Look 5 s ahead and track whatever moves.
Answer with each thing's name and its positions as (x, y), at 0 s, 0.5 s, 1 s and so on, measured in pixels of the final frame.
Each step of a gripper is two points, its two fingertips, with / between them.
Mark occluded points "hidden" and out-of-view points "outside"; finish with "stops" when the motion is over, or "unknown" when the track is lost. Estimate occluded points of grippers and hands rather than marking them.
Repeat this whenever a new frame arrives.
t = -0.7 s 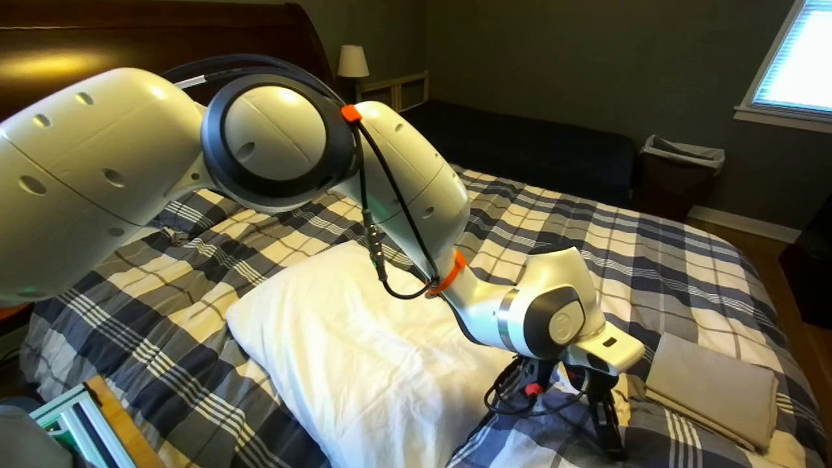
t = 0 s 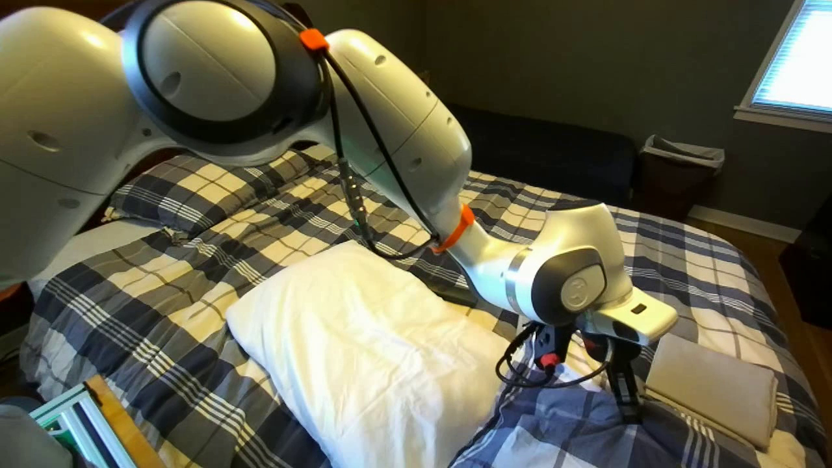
plaid pillow: (618, 455) (612, 445) (588, 430) (538, 399) (511, 385) (504, 383) (471, 372) (409, 352) (391, 331) (383, 315) (369, 316)
gripper: (633, 423)/(632, 418) (619, 396)/(618, 393) (587, 350)/(587, 346) (534, 299)/(535, 296) (504, 280)/(505, 277) (505, 282)/(506, 280) (449, 278)/(451, 276) (392, 246)/(395, 246) (369, 218)/(373, 218) (348, 196)/(352, 197) (330, 190)/(334, 192)

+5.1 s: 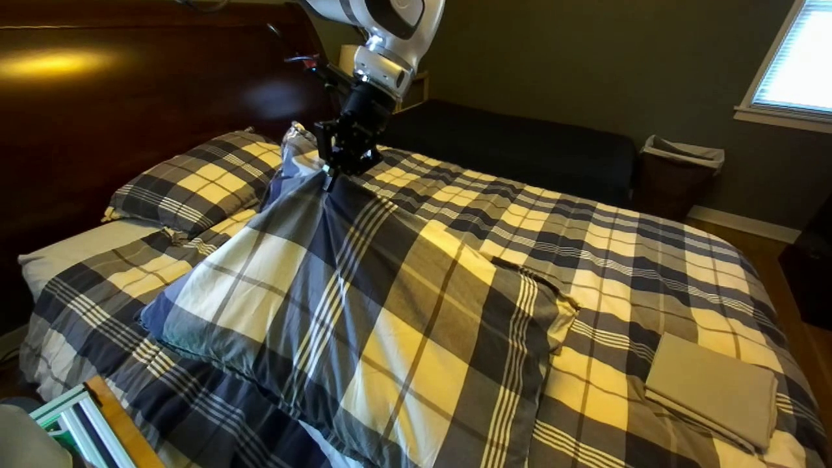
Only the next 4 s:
plaid pillow: (365, 317) (368, 317) (372, 325) (377, 332) (381, 339) stops
gripper: (329, 192)/(333, 194) (335, 192)/(338, 193) (340, 199)/(343, 200) (340, 200)/(355, 200) (357, 180)/(382, 174) (370, 175)/(383, 169) (365, 174)/(374, 166) (356, 183)/(363, 173) (361, 200)/(367, 185)

